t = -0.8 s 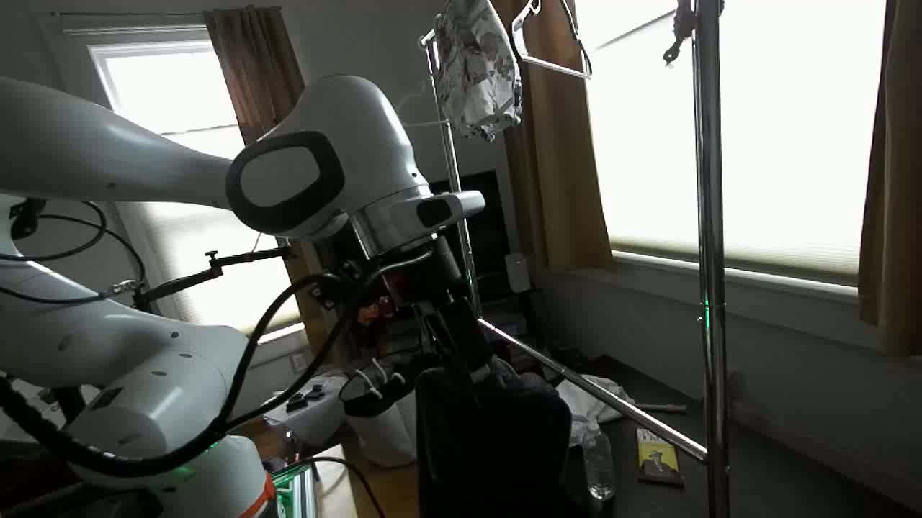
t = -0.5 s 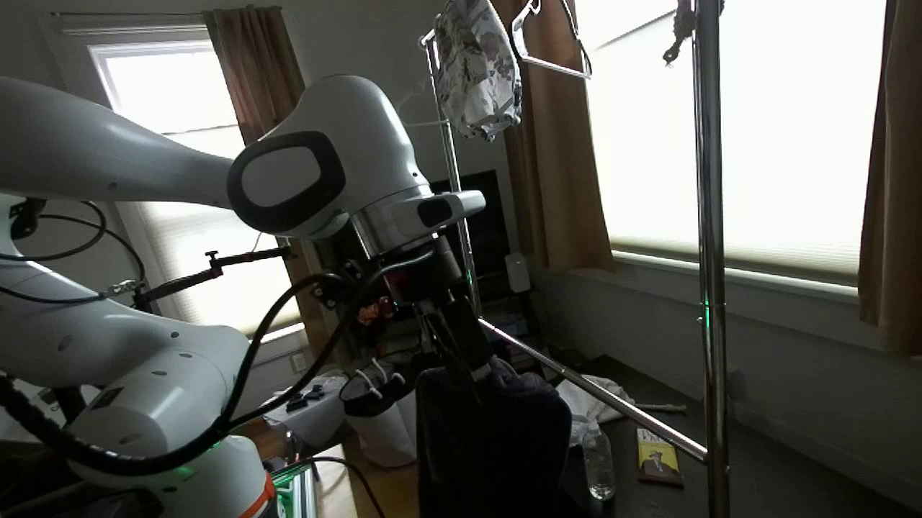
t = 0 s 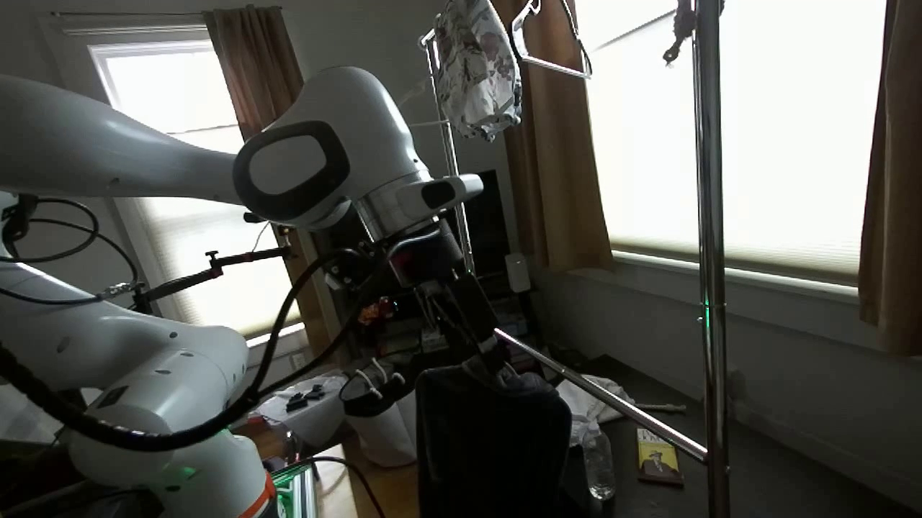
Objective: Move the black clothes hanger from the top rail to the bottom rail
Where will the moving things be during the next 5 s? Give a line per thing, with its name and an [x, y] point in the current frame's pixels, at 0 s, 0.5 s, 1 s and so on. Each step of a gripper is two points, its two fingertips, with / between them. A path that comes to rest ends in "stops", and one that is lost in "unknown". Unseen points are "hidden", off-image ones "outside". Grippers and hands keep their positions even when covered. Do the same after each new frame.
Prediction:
black clothes hanger: [553, 27] [553, 27] [553, 27] [553, 27] [553, 27] [553, 27] [553, 27] [553, 27] [553, 27] [554, 14] [506, 0]
gripper: [497, 373]/[465, 362] [495, 239]/[460, 255] [477, 79]/[445, 126] [480, 75]/[443, 117] outside/[425, 26] [483, 5]/[435, 45] outside/[461, 16] outside/[507, 20] [558, 39]/[523, 51] [534, 46]/[528, 48] outside

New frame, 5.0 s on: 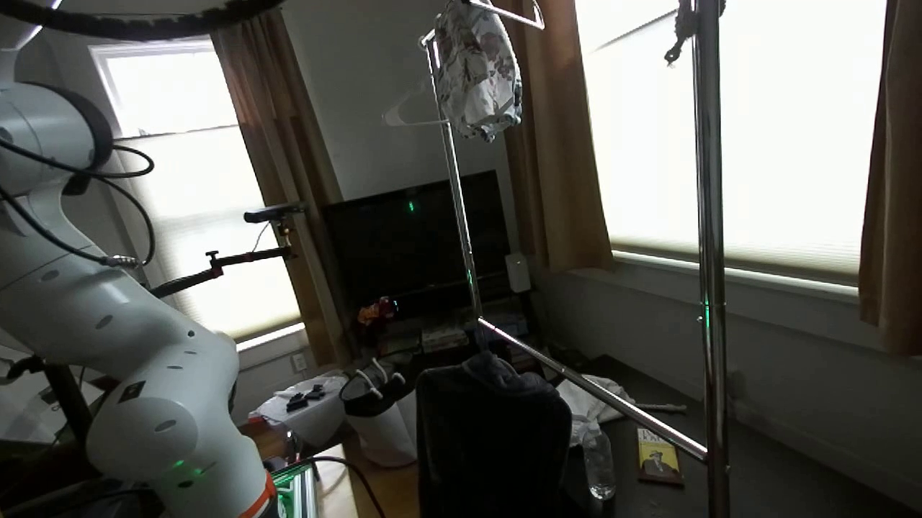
black clothes hanger: [506, 0] [522, 113] [532, 266] [537, 368] [541, 426] [562, 465] [597, 465] [625, 469] [653, 472] [654, 479] [655, 487]
gripper: outside [464, 125]/[458, 127] [451, 341]/[446, 339] [432, 376]/[428, 374] [440, 424]/[437, 421] [439, 462]/[437, 458] [496, 447]/[494, 444] [536, 475]/[532, 471] [560, 474]/[556, 470] [559, 471]/[555, 467] [555, 497]/[550, 491]

